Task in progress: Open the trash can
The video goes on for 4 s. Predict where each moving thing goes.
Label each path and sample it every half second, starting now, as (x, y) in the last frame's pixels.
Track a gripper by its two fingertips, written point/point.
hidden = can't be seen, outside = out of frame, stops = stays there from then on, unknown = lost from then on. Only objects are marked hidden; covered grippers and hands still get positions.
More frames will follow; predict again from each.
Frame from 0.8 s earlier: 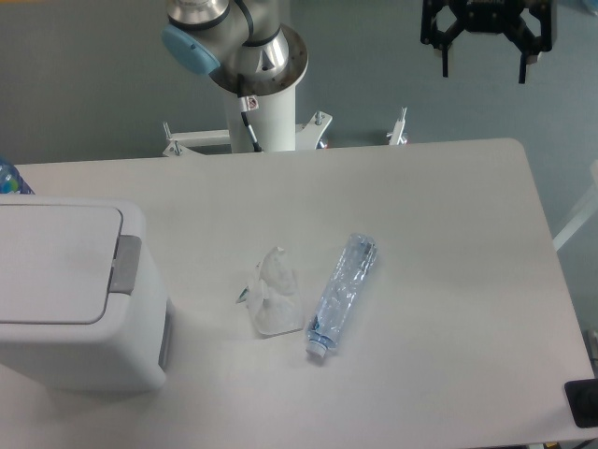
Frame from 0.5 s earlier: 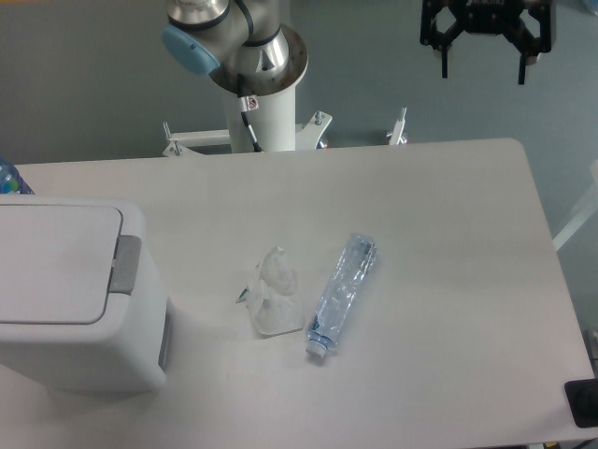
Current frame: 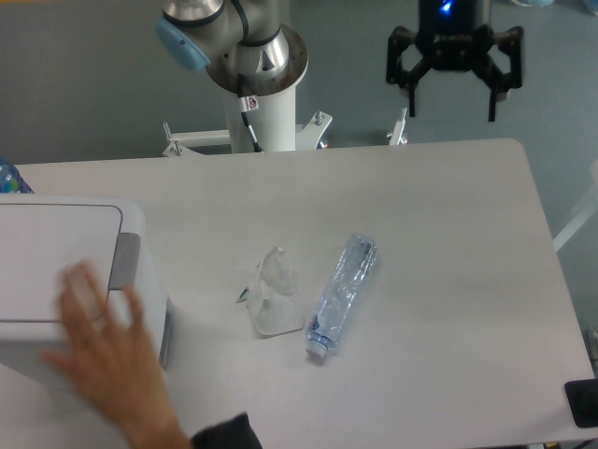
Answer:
white trash can lid: (56, 263) (56, 263) (56, 263) (56, 263) (56, 263) (56, 263) (56, 263) (56, 263) (35, 248)
gripper: (489, 119)/(416, 117) (475, 123)/(401, 122) (381, 181)/(308, 182) (278, 257)/(203, 259) (217, 275)/(141, 274) (209, 275)/(135, 273) stops

